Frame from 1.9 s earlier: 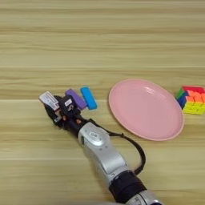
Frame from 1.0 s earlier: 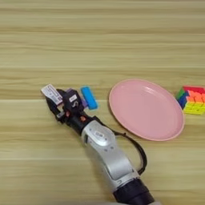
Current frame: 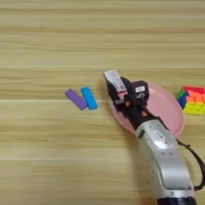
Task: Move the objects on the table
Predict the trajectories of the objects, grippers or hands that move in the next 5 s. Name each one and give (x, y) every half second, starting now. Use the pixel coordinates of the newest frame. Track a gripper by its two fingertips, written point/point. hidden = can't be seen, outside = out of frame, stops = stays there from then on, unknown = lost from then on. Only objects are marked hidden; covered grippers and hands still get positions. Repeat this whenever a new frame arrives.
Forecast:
small white and red box: (115, 82) (135, 92) (140, 99) (139, 102) (140, 103) stops
black robot gripper: (107, 81)/(121, 77) (127, 91)/(142, 88) (133, 98)/(147, 96) (132, 100)/(146, 98) (127, 96)/(152, 93) (115, 90)/(145, 85) (86, 90)/(116, 79) (67, 98)/(95, 86) (56, 104)/(82, 91) (53, 105)/(79, 93) (51, 106)/(76, 95)

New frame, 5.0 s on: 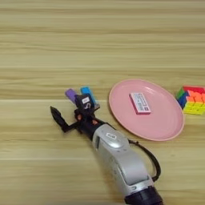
purple block: (76, 99) (79, 103) (83, 109) (81, 111) stops
black robot gripper: (51, 106)/(76, 95) (50, 112)/(75, 101) (52, 121)/(78, 109) (57, 114)/(85, 101) (62, 113)/(91, 99) (66, 119)/(93, 106) (67, 123)/(94, 111) (66, 123)/(94, 112) (66, 121)/(93, 110) (66, 120)/(92, 109) (70, 118)/(89, 111)

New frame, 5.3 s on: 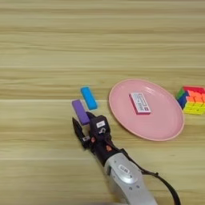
small white and red box: (140, 103) (140, 103) (140, 103) (140, 103) (140, 103) (140, 103) (140, 103) (140, 103) (137, 102) (136, 103) (136, 103)
purple block: (81, 112) (79, 111) (88, 105) (115, 93) (143, 94) (156, 99) (158, 102) (157, 102) (157, 105) stops
black robot gripper: (72, 117)/(86, 112) (76, 115)/(85, 112) (84, 110)/(94, 106) (111, 97)/(121, 94) (139, 97)/(150, 96) (152, 102)/(163, 101) (154, 105)/(165, 104) (152, 104)/(165, 104) (147, 104)/(170, 103) (143, 102)/(176, 101) (144, 97)/(181, 97)

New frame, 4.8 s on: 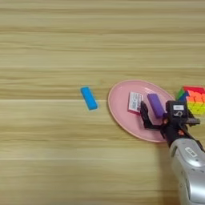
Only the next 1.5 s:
black robot gripper: (142, 101)/(178, 100) (148, 92)/(186, 92) (175, 86)/(203, 88) (188, 91)/(203, 95)

